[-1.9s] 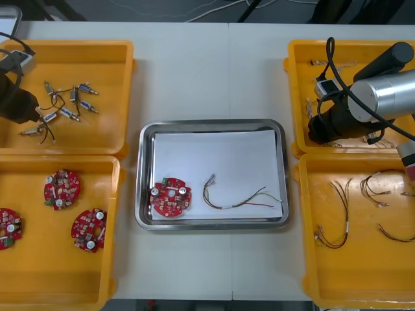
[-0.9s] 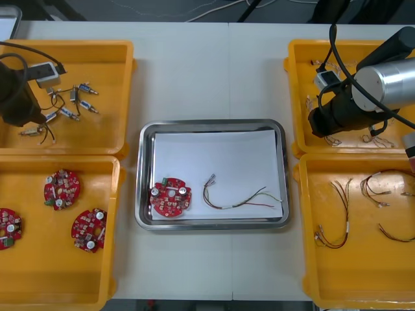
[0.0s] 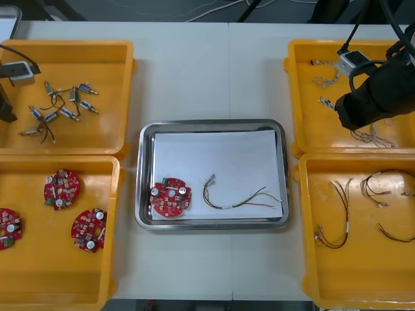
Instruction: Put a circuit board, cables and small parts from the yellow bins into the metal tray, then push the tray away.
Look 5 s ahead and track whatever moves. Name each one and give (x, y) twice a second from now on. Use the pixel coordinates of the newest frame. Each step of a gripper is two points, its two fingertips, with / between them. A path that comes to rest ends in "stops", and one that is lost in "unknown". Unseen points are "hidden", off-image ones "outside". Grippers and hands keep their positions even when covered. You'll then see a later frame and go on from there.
small metal solenoid with wire: (33, 132) (33, 132) (33, 132) (33, 132) (33, 132) (33, 132) (33, 132) (33, 132) (33, 132) (30, 125) (27, 118)
twisted white cable: (344, 118) (359, 106) (352, 109) (346, 112) (342, 114) stops
robot's left gripper: (14, 119)/(5, 102) (10, 120)/(1, 103) (19, 121)/(10, 104) (30, 129)/(23, 113) (34, 129)/(27, 113) (34, 132)/(27, 117) (34, 134)/(27, 119) (31, 135)/(25, 122) (35, 132)/(33, 128) (31, 133)/(29, 129) (30, 130)/(27, 126)
robot's right gripper: (343, 122)/(343, 122) (353, 110)/(353, 110) (342, 110)/(342, 110) (338, 115)/(339, 115) stops

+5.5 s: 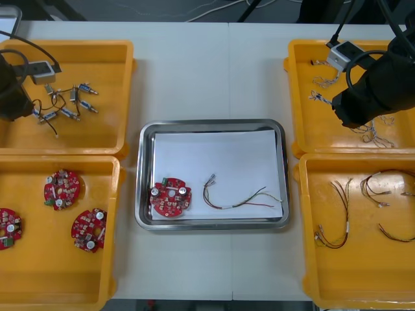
small metal solenoid with wire: (23, 111) (26, 103) (47, 89) (76, 86) (101, 97) (119, 113) (136, 127) (152, 140) (161, 148) hidden hidden
robot's left gripper: (28, 113)/(26, 109) (31, 104)/(29, 100) (51, 89)/(48, 85) (79, 85)/(74, 81) (101, 100)/(96, 97) (120, 115)/(114, 115) (139, 136)/(133, 136) (155, 141)/(150, 140) (162, 150)/(156, 149) (166, 153)/(161, 152) (166, 153)/(161, 152)

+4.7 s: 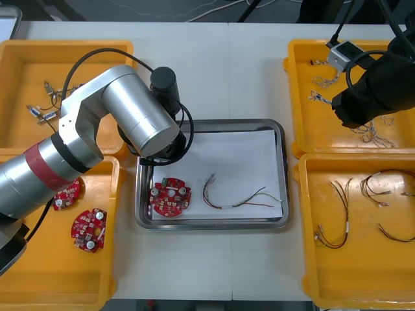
twisted white cable: (342, 114) (342, 114) (342, 114) (337, 121) (315, 126) (283, 132) (252, 141) (243, 149) stops
robot's left gripper: (166, 153)/(161, 152) (170, 153)/(157, 151) (174, 153)/(154, 151) (170, 145)/(148, 145) (156, 131)/(133, 133) (127, 112)/(103, 112) (96, 99)/(72, 103) (60, 98)/(35, 100) (43, 101)/(18, 102) (33, 99)/(8, 101) (27, 103)/(2, 106)
robot's right gripper: (339, 115)/(339, 115) (339, 115)/(339, 115) (338, 115)/(339, 115) (331, 130)/(332, 129) (315, 130)/(316, 130) (287, 137)/(287, 137) (252, 146)/(252, 145) (245, 157)/(245, 156) (241, 167)/(245, 149) (242, 168)/(246, 149) (252, 162)/(257, 143)

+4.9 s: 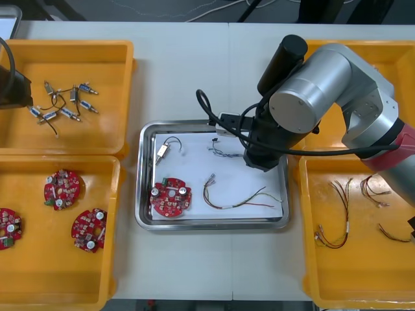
robot's left gripper: (29, 102)/(4, 105) (11, 107)/outside (7, 101)/outside (16, 94)/outside (18, 86)/outside (25, 93)/(7, 105) (30, 98)/(13, 111) (39, 100)/(22, 112) (41, 103)/(25, 115) (41, 103)/(25, 115) (46, 105)/(30, 117)
robot's right gripper: (249, 165)/(253, 146) (270, 150)/(280, 134) (284, 122)/(303, 113) (317, 117)/(338, 116) (359, 124)/(382, 127) (375, 133)/(398, 137) (381, 153)/(405, 156) (392, 166)/outside (390, 170)/outside stops

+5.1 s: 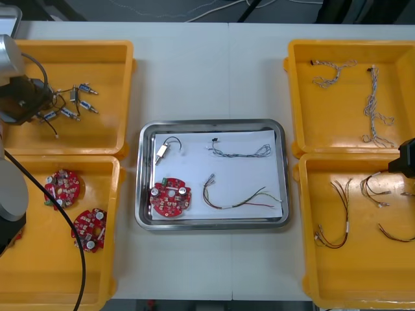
small metal solenoid with wire: (36, 113) (37, 114) (36, 109) (32, 99) (26, 88) (26, 85) (27, 93) (24, 99) (25, 103) (27, 106) (29, 107)
small metal solenoid with wire: (49, 89) (49, 89) (49, 91) (48, 96) (52, 101) (56, 102) (55, 109) (58, 111) (61, 110) stops
small metal solenoid with wire: (67, 113) (67, 113) (67, 113) (67, 115) (70, 119) (71, 120) (72, 123) stops
robot's left gripper: (46, 106)/(30, 118) (41, 112)/(35, 116) (44, 110)/(38, 114) (36, 98)/(29, 102) (30, 86)/(23, 89) (33, 84)/(26, 88) (32, 93)/(25, 96) (29, 95)/(22, 99) (29, 100)/(23, 103) (33, 100)/(23, 106) (37, 99)/(23, 107)

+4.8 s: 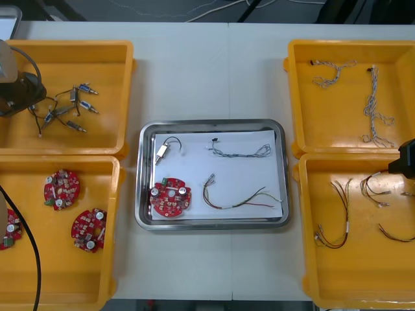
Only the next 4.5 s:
small metal solenoid with wire: (29, 107) (29, 107) (29, 108) (30, 108) (30, 108) (30, 108) (29, 108) (28, 108) (26, 104) (20, 98)
robot's left gripper: (36, 100)/(23, 106) (37, 101)/(23, 108) (39, 108)/(24, 115) (41, 105)/(27, 112) (43, 102)/(29, 109) (37, 103)/(23, 110) (35, 104)/(21, 111) (31, 106)/(26, 109) (32, 105)/(26, 108) (26, 95)/(19, 97)

